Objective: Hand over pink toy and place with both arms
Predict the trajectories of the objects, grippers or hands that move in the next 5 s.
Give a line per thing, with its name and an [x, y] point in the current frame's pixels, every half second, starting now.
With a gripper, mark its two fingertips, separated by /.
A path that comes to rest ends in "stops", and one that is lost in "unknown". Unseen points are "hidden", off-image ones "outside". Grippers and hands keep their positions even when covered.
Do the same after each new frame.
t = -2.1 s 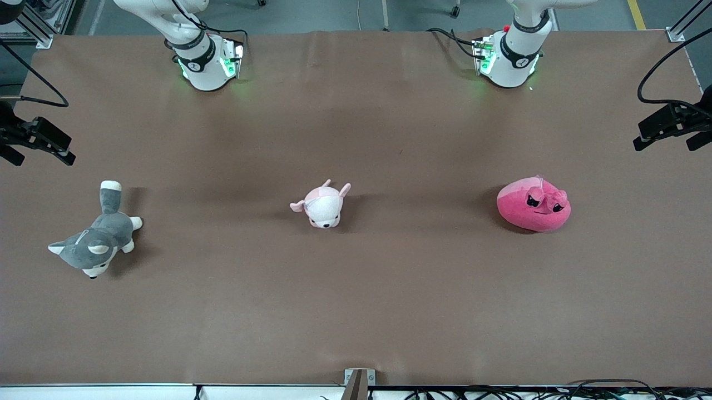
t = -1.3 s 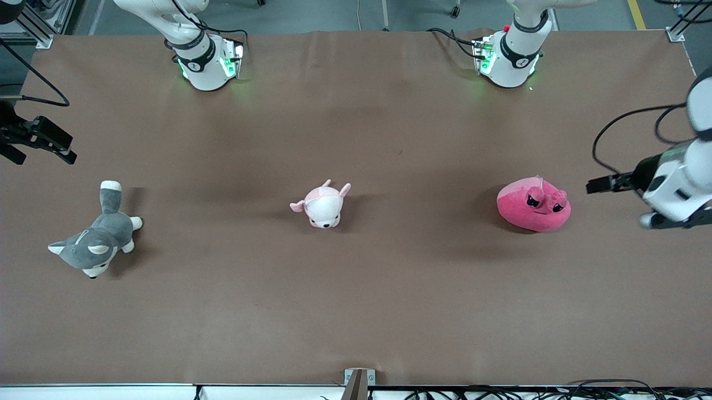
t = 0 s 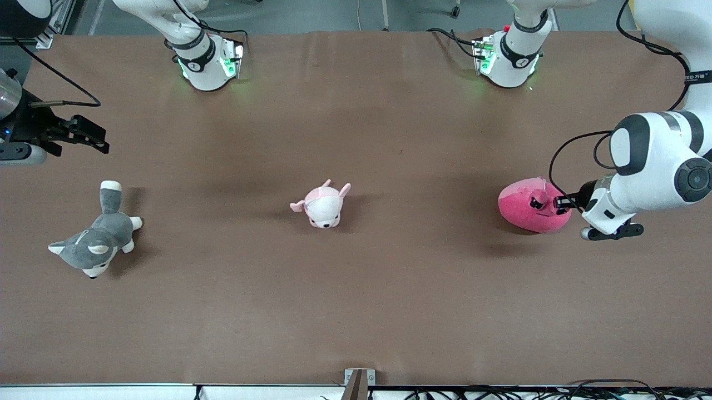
bright pink round plush toy: [534, 204] [527, 212] [466, 188] [369, 155] [321, 148] [304, 146] [304, 146] [303, 146] [304, 145] [304, 147] [281, 150]
robot's left gripper: [556, 204]/[566, 203] [550, 207]/[554, 206] [491, 178]/[496, 176] [354, 140]/[359, 139] [300, 123]/[305, 122] [298, 121]/[303, 120] [298, 121]/[303, 121] [299, 122]/[304, 122] [299, 123]/[304, 122] [299, 124]/[306, 123] [316, 127]/[350, 123]
robot's right gripper: [62, 152]/[106, 149] [71, 156]/[115, 152] [84, 158]/[123, 154] [133, 154]/[152, 147] [178, 142]/[195, 135] [227, 134]/[247, 125] [252, 133]/[276, 124] [262, 127]/[286, 119] [271, 124]/[282, 121] [272, 126]/[276, 125] [264, 128]/[267, 126]

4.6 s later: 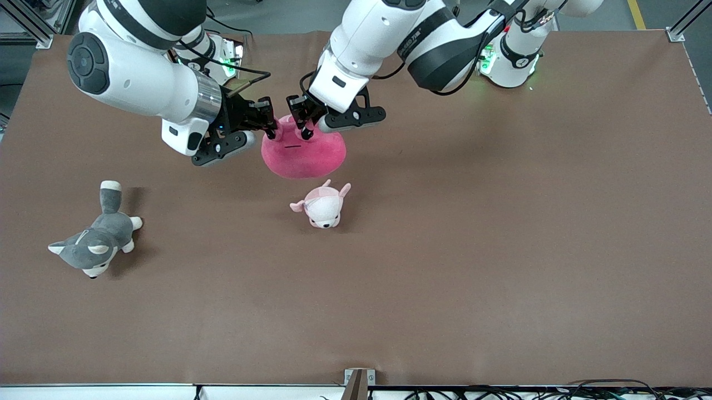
bright pink round plush toy: [304, 148] [278, 151] [239, 177] [203, 201] [204, 207] [205, 218] [207, 222] [210, 224] [210, 227] [206, 229] [204, 230]
robot's left gripper: [298, 125]/[307, 123] [324, 128]/[361, 123] [446, 160]/[488, 152] [551, 173]/[593, 166] [606, 146]/[652, 144] [616, 135]/[664, 133] [618, 138]/[666, 136] [621, 143]/[669, 141] stops
robot's right gripper: [272, 126]/[276, 125] [260, 130]/[263, 128] [200, 158]/[203, 156] [178, 185]/[180, 185] [179, 194]/[181, 194] [181, 208]/[183, 207] [181, 210]/[183, 210] [189, 214]/[190, 213] [187, 217]/[190, 215] [129, 220]/[151, 216] [36, 193]/[78, 188]

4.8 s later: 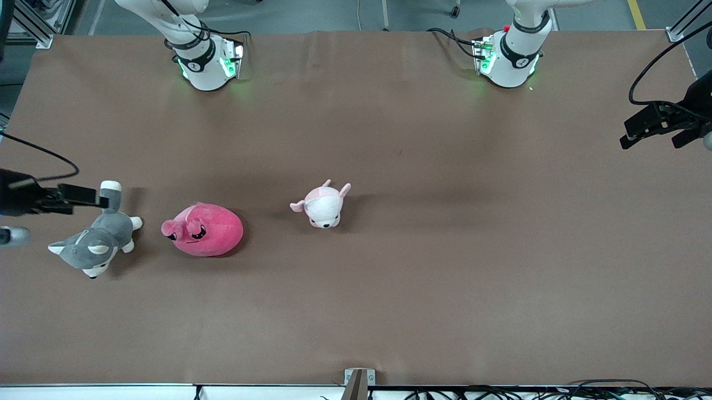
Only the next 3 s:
robot's right gripper: [74, 209]/[106, 203] [19, 184]/[65, 183] [21, 183]/[68, 186] [11, 174]/[59, 177] [21, 165]/[67, 167] [25, 164]/[71, 164] [28, 164]/[74, 165]

